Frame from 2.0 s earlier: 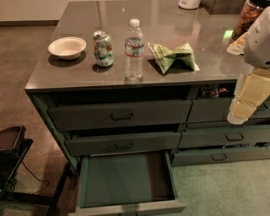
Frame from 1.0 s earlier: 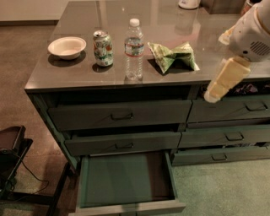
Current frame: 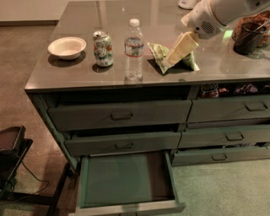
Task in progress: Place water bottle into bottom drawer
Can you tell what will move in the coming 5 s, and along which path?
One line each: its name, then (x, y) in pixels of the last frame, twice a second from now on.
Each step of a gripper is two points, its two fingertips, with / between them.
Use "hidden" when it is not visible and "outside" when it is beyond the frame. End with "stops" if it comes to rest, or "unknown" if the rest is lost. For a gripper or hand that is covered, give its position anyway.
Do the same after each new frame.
clear plastic water bottle: (134, 51) (134, 51) (134, 51) (134, 51) (134, 51) (134, 51) (133, 51) (134, 49) (134, 50) (138, 51) (143, 52)
robot gripper with yellow fingers: (166, 65)/(182, 20) (163, 65)/(179, 21) (154, 65)/(170, 24) (142, 64)/(158, 24) (133, 63)/(149, 24) (123, 60)/(137, 26) (119, 57)/(129, 30) (118, 53)/(126, 34) (119, 51)/(124, 37) (123, 55)/(126, 36) (128, 56)/(130, 36)

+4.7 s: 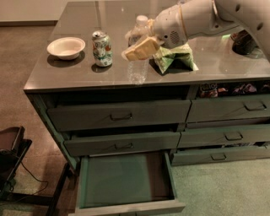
clear plastic water bottle: (139, 51) (146, 52) (146, 57) (138, 71) (138, 91) (142, 114) (146, 136) (146, 155) (146, 162) (146, 165) (145, 171)
robot gripper with yellow fingers: (124, 56)/(127, 36) (130, 57)/(131, 37) (131, 61)/(131, 41) (123, 75)/(125, 53) (124, 95)/(127, 72) (128, 117)/(131, 95) (133, 139)/(136, 118) (135, 160)/(137, 141) (136, 168)/(137, 149) (136, 171)/(137, 152) (136, 177)/(136, 159)

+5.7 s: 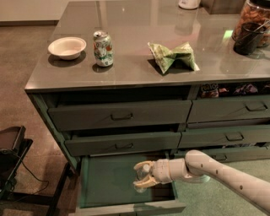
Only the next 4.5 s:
clear plastic water bottle: (143, 178) (139, 178) (135, 178) (132, 177) (131, 178) (133, 179) (133, 179) (133, 179) (133, 179) (132, 182)
robot gripper with yellow fingers: (135, 184)/(135, 168) (131, 184)/(131, 169) (127, 185)/(127, 170) (126, 184)/(126, 170) (126, 184)/(126, 171) (128, 185)/(127, 172) (128, 184)/(127, 172) (128, 184)/(127, 172) (128, 184)/(127, 172) (132, 192)/(131, 163)

